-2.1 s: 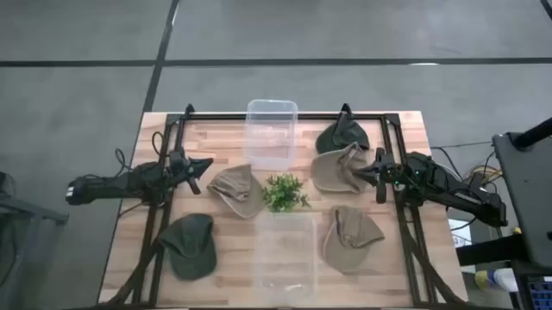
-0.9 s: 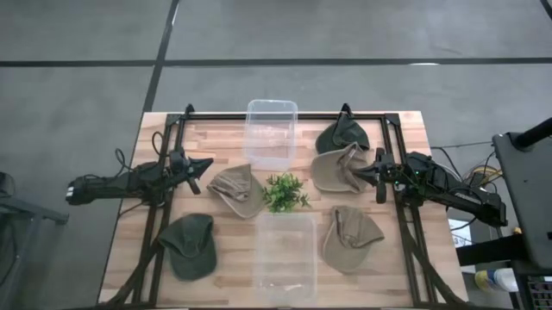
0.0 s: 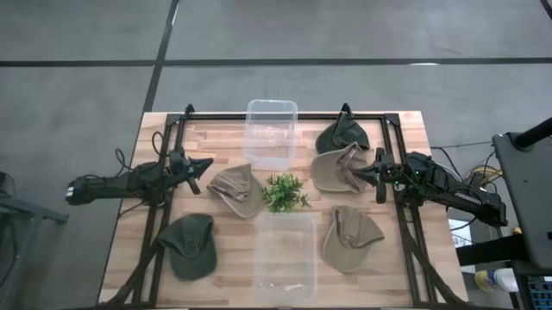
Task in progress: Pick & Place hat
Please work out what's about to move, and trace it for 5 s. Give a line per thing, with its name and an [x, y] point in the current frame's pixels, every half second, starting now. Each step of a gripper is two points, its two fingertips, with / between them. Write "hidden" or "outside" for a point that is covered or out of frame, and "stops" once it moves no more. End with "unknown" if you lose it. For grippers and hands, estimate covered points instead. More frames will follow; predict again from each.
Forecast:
tan baseball cap: [351, 239] [351, 239] [351, 239] [351, 239] [351, 239] [351, 239] [351, 239] [351, 239] [350, 238] [346, 236] [340, 227]
robot's left gripper: [212, 161]/[212, 161] [212, 161]/[212, 161] [204, 149]/[204, 149] [196, 144]/[196, 144] stops
robot's right gripper: [352, 173]/[352, 173] [352, 172]/[352, 172] [362, 147]/[362, 147] [360, 166]/[360, 166] [370, 203]/[375, 206] [380, 243]/[392, 241] [364, 261]/[376, 258] [363, 267]/[374, 265] [355, 266]/[367, 264] [351, 262]/[360, 261] [361, 248]/[361, 248]

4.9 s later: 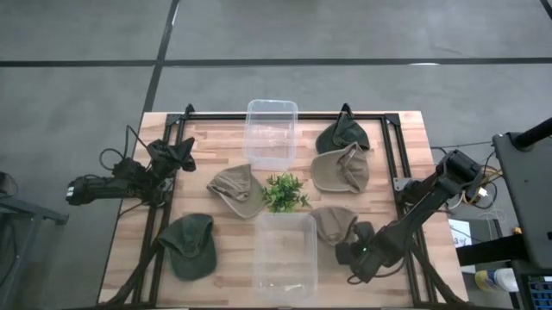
tan baseball cap: [338, 231] [343, 201] [341, 153] [322, 92] [279, 96] [267, 111] [269, 116] [271, 135] stops
robot's right gripper: [356, 254]/[356, 254] [369, 223]/[369, 223] [356, 179]/[356, 179] [331, 124]/[331, 124] [293, 121]/[293, 121] [283, 130]/[283, 130] [285, 134]/[286, 134] [281, 136]/[289, 138] [284, 148]/[293, 147] [317, 182]/[328, 179] [329, 205]/[340, 205]

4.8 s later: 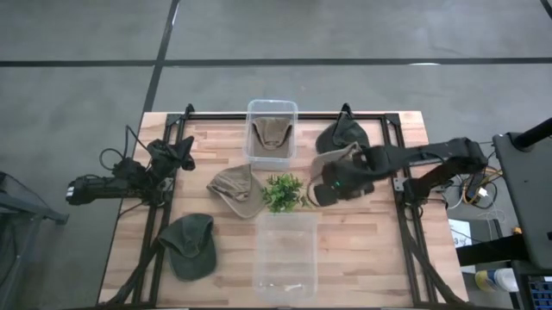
tan baseball cap: [341, 170] [341, 170] [341, 170] [341, 169] [341, 167] [331, 161] [337, 131] [320, 111] [284, 109] [267, 114] [267, 124]
robot's right gripper: [326, 203]/[337, 201] [333, 198]/[342, 203] [329, 197]/[337, 202] [326, 186]/[334, 191] [335, 183]/[337, 185] [335, 180]/[335, 180] [352, 152]/[352, 152] [331, 131]/[331, 131] [296, 118]/[296, 118] [282, 127]/[282, 127] [285, 133]/[285, 133]

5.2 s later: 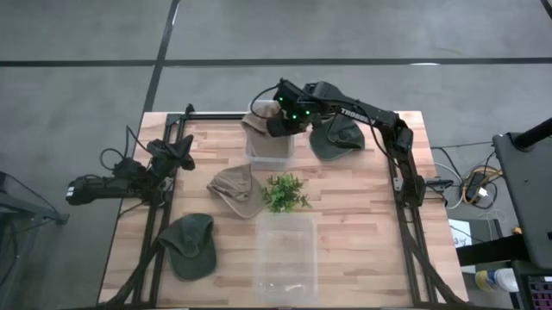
tan baseball cap: [238, 190] [238, 190] [238, 190] [238, 190] [238, 190] [238, 190] [238, 190] [238, 190] [223, 186] [224, 167] [234, 152]
robot's left gripper: [193, 137]/[193, 137] [193, 137]/[193, 137] [205, 150]/[204, 149] [215, 159]/[213, 162] [229, 170]/[230, 179] [233, 197]/[230, 207] [238, 205]/[234, 214] [239, 205]/[236, 212] [223, 202]/[223, 202] [216, 186]/[216, 187] [226, 168]/[226, 168]
robot's right gripper: [283, 136]/[286, 135] [273, 133]/[286, 131] [270, 123]/[283, 119] [274, 125]/[285, 119] [275, 123]/[285, 117] [278, 124]/[287, 118] [278, 125]/[287, 118] [278, 125]/[287, 119] [277, 128]/[286, 122] [269, 134]/[275, 132] [256, 130]/[263, 130]

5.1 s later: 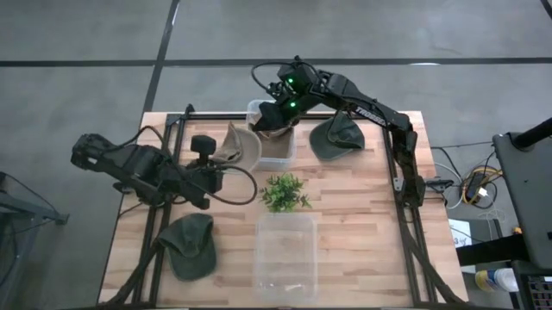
tan baseball cap: [236, 150] [241, 150] [242, 148] [237, 134] [240, 109] [256, 105] [267, 107] [269, 120] [269, 129] [269, 133] [268, 134]
robot's left gripper: [227, 169]/[227, 169] [230, 169]/[230, 169] [234, 171]/[233, 173] [229, 152]/[231, 160] [215, 128]/[220, 138] [207, 121]/[215, 130] [235, 162]/[235, 173] [214, 153]/[214, 162] [208, 148]/[208, 157] stops
robot's right gripper: [253, 130]/[261, 131] [253, 140]/[259, 140] [254, 152]/[254, 152] [254, 136]/[254, 136] [259, 104]/[259, 104] [283, 96]/[284, 96] [282, 108]/[282, 108] [285, 120]/[285, 120] [284, 132]/[285, 132] [279, 129]/[283, 128] [280, 139]/[285, 139]

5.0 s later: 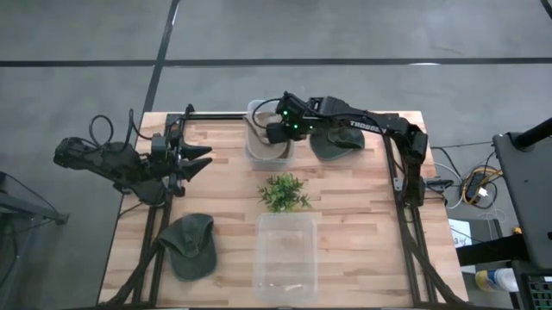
dark green baseball cap: [336, 138] [336, 138] [336, 138] [336, 138] [336, 138] [336, 138] [336, 138] [336, 138] [336, 137] [330, 121] [331, 113]
robot's right gripper: [280, 139]/[285, 139] [285, 131]/[297, 128] [312, 144]/[323, 140] [286, 141]/[296, 135] [325, 152]/[331, 156] [339, 159]/[345, 166] [342, 155]/[347, 162] [337, 154]/[342, 161] [337, 152]/[340, 155] [335, 140]/[335, 140] [347, 125]/[347, 125]

